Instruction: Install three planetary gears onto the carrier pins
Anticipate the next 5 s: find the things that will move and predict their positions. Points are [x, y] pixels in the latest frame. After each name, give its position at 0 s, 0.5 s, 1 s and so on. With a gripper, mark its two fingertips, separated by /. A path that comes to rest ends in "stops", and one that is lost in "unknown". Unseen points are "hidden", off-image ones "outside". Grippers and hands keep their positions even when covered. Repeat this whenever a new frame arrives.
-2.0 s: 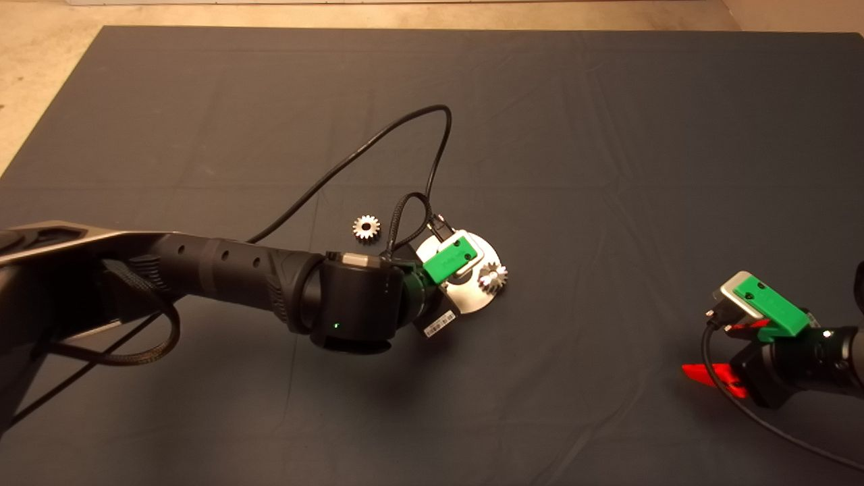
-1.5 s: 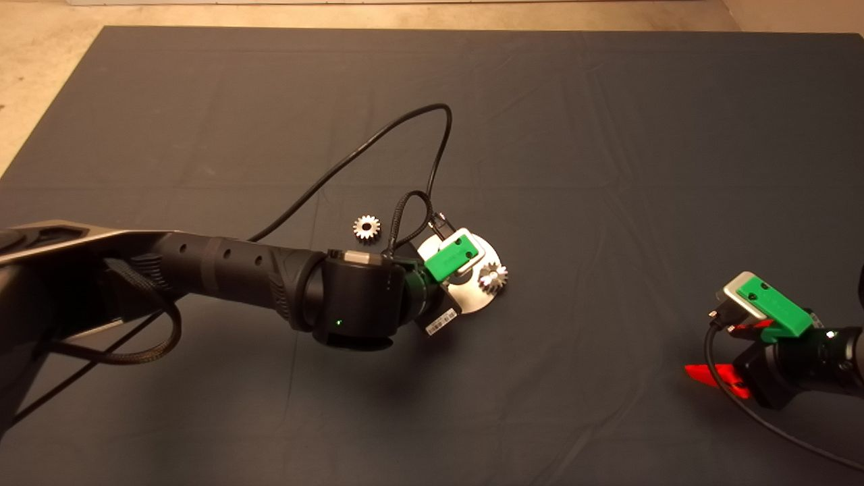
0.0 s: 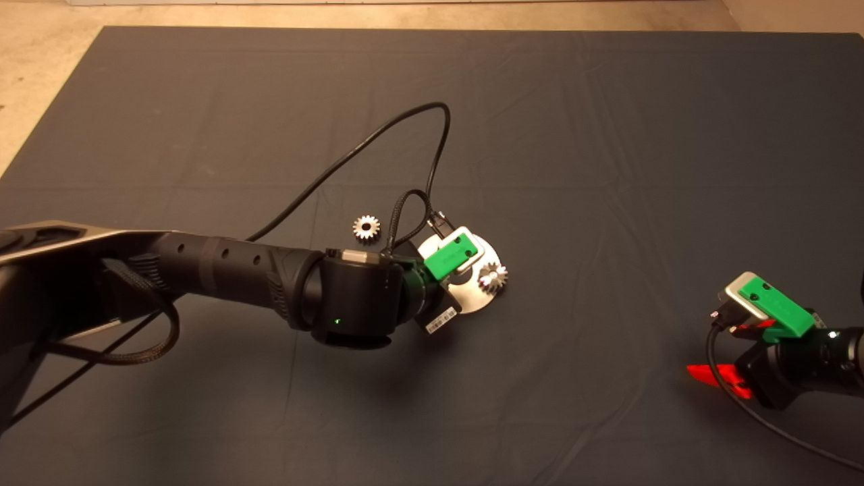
robot's left gripper: [430, 278]/[440, 290] [425, 278]/[434, 289] [420, 279]/[429, 290] [417, 279]/[427, 291] [417, 281]/[426, 292] [417, 281]/[427, 292] [416, 279]/[430, 295] [417, 276]/[437, 298] [418, 276]/[441, 300] [411, 244]/[439, 275] [375, 236]/[403, 265]

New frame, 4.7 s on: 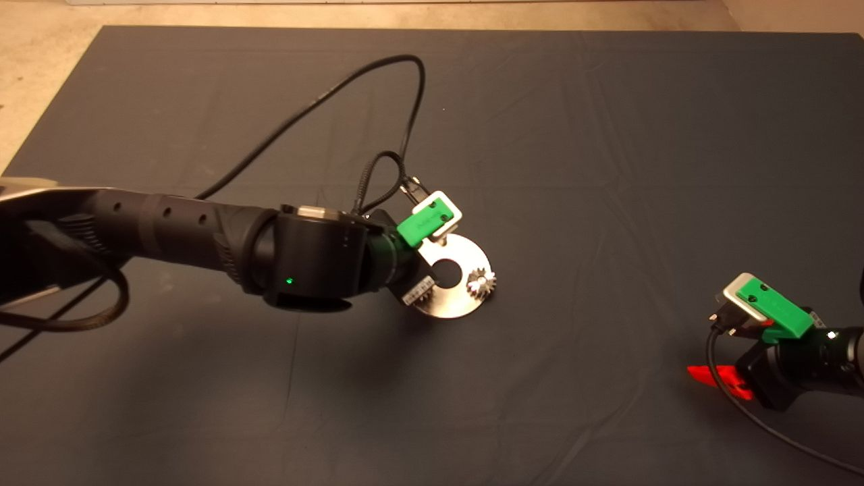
robot's left gripper: [398, 241]/[426, 271] [375, 235]/[403, 264] [366, 222]/[394, 248] [359, 215]/[387, 240] [352, 211]/[379, 236] [353, 210]/[379, 234] [354, 215]/[380, 238] [354, 225]/[380, 247] [354, 223]/[379, 244] stops

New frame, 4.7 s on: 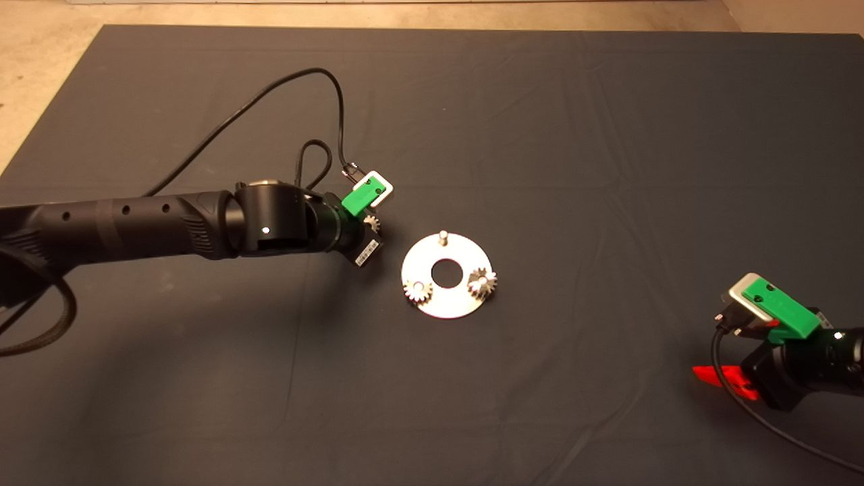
small silver gear: [367, 225] [367, 225] [367, 225] [372, 229] [384, 226] [405, 230] [421, 227] [433, 226] [439, 223] stops
robot's left gripper: [360, 226]/[375, 240] [360, 226]/[374, 239] [361, 227]/[373, 238] [365, 232]/[375, 241] [377, 228]/[385, 237] [406, 236]/[414, 246] [415, 231]/[423, 241] [427, 230]/[435, 239] [431, 227]/[439, 237] stops

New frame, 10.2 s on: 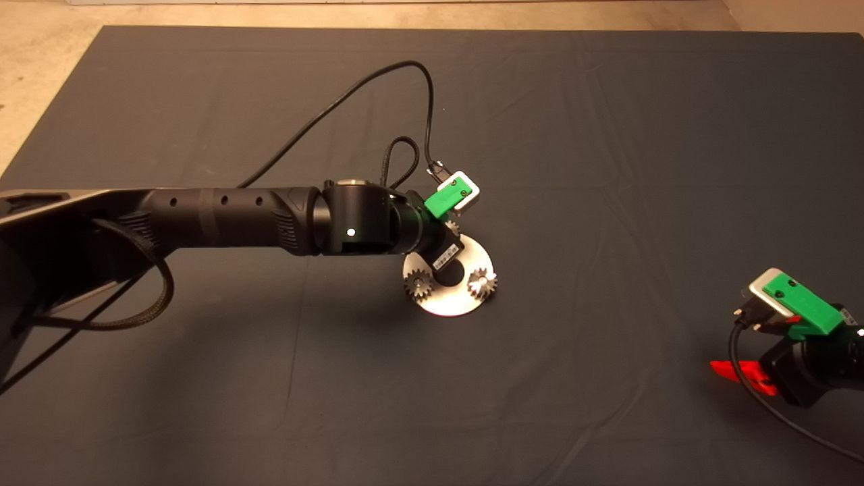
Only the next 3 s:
robot's left gripper: [440, 226]/[454, 241] [437, 224]/[454, 242] [428, 223]/[451, 247] [401, 218]/[426, 245] [383, 210]/[412, 237] [370, 273]/[410, 303] [366, 324]/[410, 358]
robot's right gripper: [717, 361]/[757, 328] [717, 361]/[757, 328] [711, 359]/[750, 326] [677, 335]/[713, 302] [648, 329]/[680, 293] [609, 346]/[637, 308] [547, 371]/[571, 319]

